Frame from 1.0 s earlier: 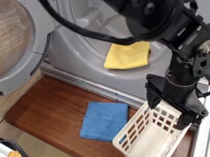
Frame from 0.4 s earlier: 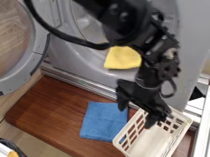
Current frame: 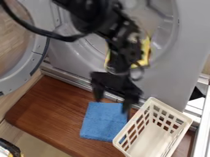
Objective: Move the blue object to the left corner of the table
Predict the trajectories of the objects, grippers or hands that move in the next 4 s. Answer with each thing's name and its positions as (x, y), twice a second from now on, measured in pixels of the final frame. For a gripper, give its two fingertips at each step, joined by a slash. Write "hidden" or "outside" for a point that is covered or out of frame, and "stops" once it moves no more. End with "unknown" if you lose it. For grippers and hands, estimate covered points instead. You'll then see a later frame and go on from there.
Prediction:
blue folded cloth: (105, 122) (105, 122) (105, 122) (105, 122) (102, 122) (94, 119) (74, 112) (63, 110) (59, 110)
white plastic basket: (152, 134) (152, 134) (151, 134) (154, 135) (168, 139) stops
black robot gripper: (98, 101)/(124, 113) (93, 109)/(117, 117) (101, 117)/(124, 124) (98, 124)/(120, 130) (93, 127)/(116, 131) (85, 124)/(107, 126) (65, 118)/(86, 118) (55, 116)/(76, 115) (51, 115)/(72, 114)

